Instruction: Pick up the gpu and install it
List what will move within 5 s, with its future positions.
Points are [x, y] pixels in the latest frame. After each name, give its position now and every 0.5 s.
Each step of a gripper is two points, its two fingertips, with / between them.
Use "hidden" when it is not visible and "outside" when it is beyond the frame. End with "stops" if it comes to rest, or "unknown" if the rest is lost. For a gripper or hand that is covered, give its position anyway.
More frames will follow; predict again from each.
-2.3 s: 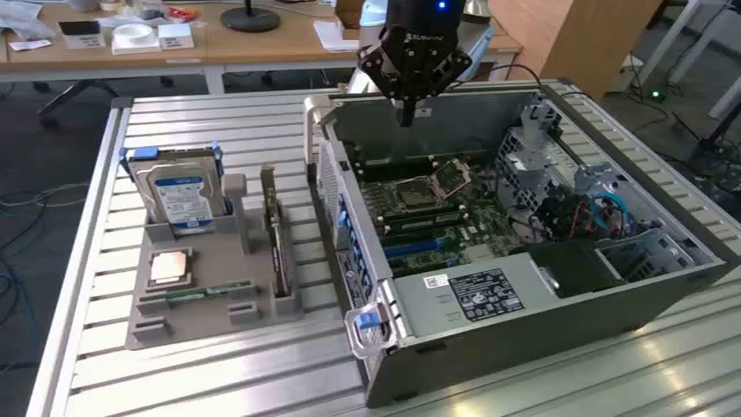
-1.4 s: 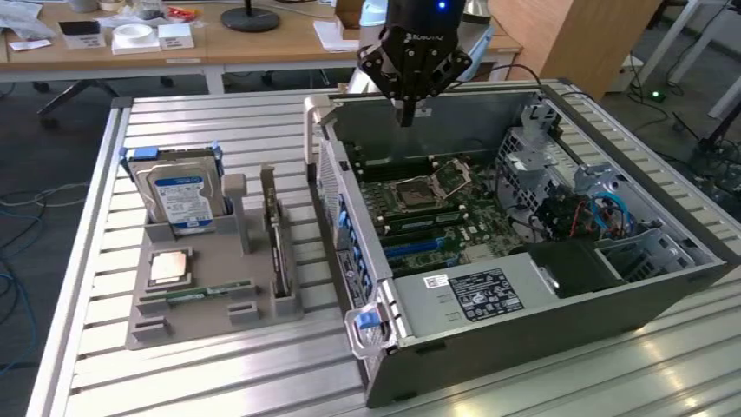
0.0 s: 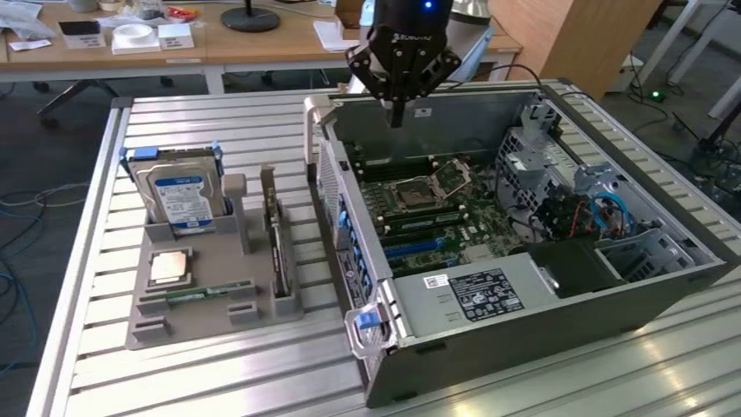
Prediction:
gripper: [392, 123]/[392, 123] [383, 124]/[382, 124] [373, 125]/[372, 125] [359, 126]/[359, 126] [345, 128]/[344, 128] [326, 130]/[326, 130] [314, 132]/[313, 132] [308, 133]/[307, 133] [300, 134]/[300, 134] [291, 135]/[291, 135] [281, 137]/[281, 137]

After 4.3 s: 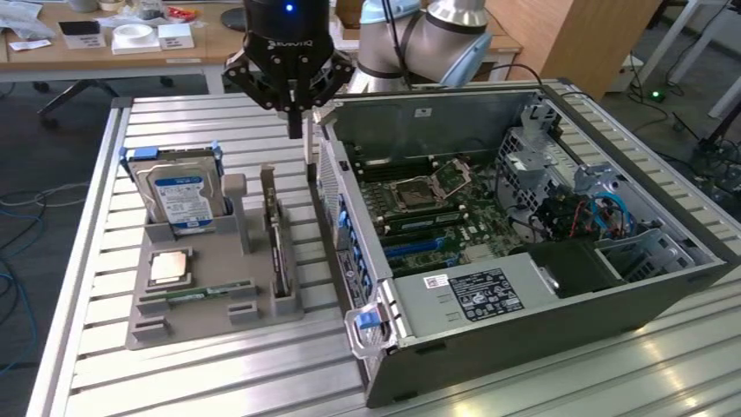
gripper: [295, 135]/[294, 135] [285, 136]/[285, 136] [277, 138]/[277, 138] [272, 139]/[271, 139] [267, 140]/[266, 141] [266, 141]/[266, 141] [266, 141]/[265, 141] stops

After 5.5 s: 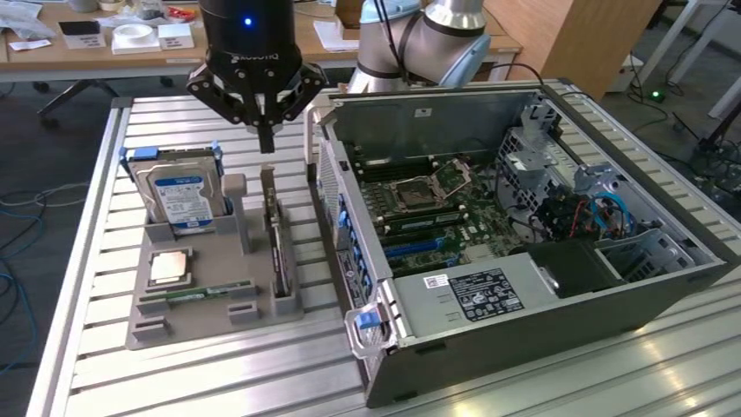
gripper: [267, 149]/[267, 149] [267, 149]/[267, 149] [266, 149]/[265, 149] [266, 152]/[266, 152] [267, 157]/[267, 157] [268, 162]/[268, 162] [269, 167]/[269, 167] [270, 171]/[269, 171] [264, 172]/[264, 172] [257, 173]/[257, 173] [256, 174]/[256, 174]

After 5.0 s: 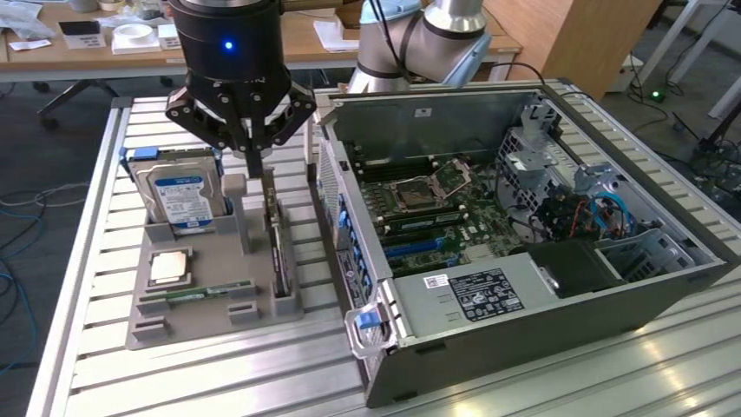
gripper: [256, 174]/[256, 174] [256, 174]/[256, 174] [256, 174]/[256, 174] [263, 173]/[249, 174] [272, 172]/[240, 174] [272, 173]/[240, 176] [272, 177]/[241, 179] [272, 177]/[241, 180] [273, 181]/[242, 183] [273, 187]/[243, 189] [274, 193]/[244, 195]

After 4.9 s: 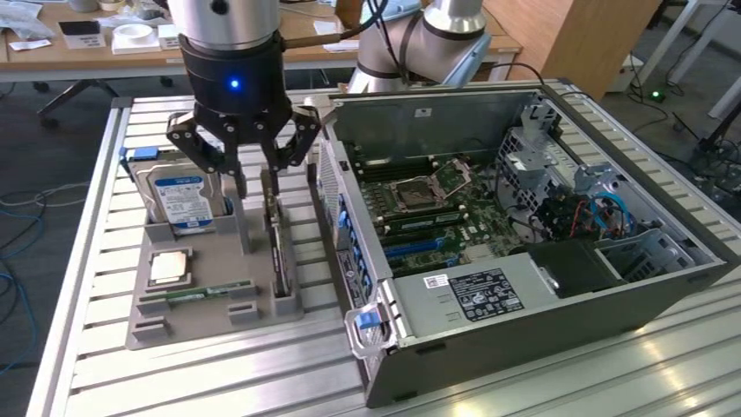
gripper: [274, 192]/[244, 194] [274, 197]/[245, 199] [275, 201]/[245, 203] [275, 202]/[246, 204] [275, 206]/[246, 209] [276, 211]/[247, 214] [276, 216]/[248, 219] [276, 219]/[249, 222] stops

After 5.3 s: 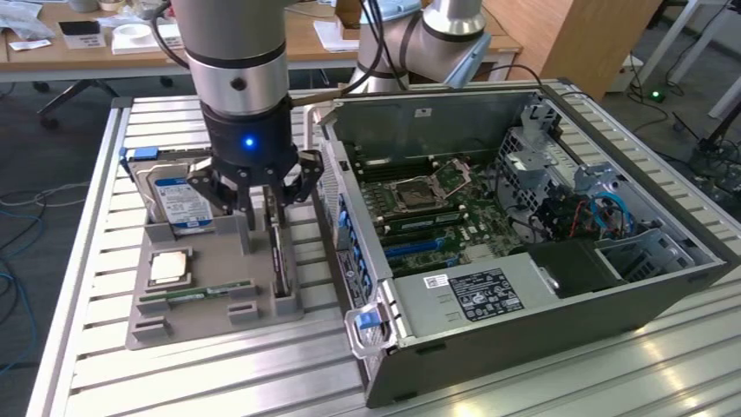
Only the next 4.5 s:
gripper: [280, 223]/[253, 225] [281, 227]/[254, 230] [281, 229]/[255, 232] [284, 230]/[258, 232] [286, 232]/[260, 234] [288, 235]/[262, 238] [288, 240]/[263, 242] [289, 243]/[263, 246] stops

